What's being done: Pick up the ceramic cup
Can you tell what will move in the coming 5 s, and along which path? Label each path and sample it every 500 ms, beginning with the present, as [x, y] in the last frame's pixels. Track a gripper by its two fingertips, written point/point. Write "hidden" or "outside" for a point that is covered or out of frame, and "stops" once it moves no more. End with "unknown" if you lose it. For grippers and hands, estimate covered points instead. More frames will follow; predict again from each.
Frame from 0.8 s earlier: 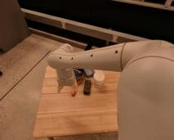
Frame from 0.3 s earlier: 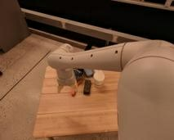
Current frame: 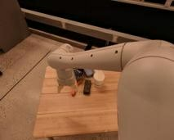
robot's right gripper: [60, 92]/[77, 90] [60, 92]/[77, 90] [60, 92]/[77, 90] [61, 89]/[78, 86] [65, 78]/[80, 73] [74, 74]/[88, 69] [86, 73]/[100, 69] [88, 78]/[102, 75] [86, 81]/[99, 78] [91, 82]/[97, 80] [94, 78]/[95, 78]

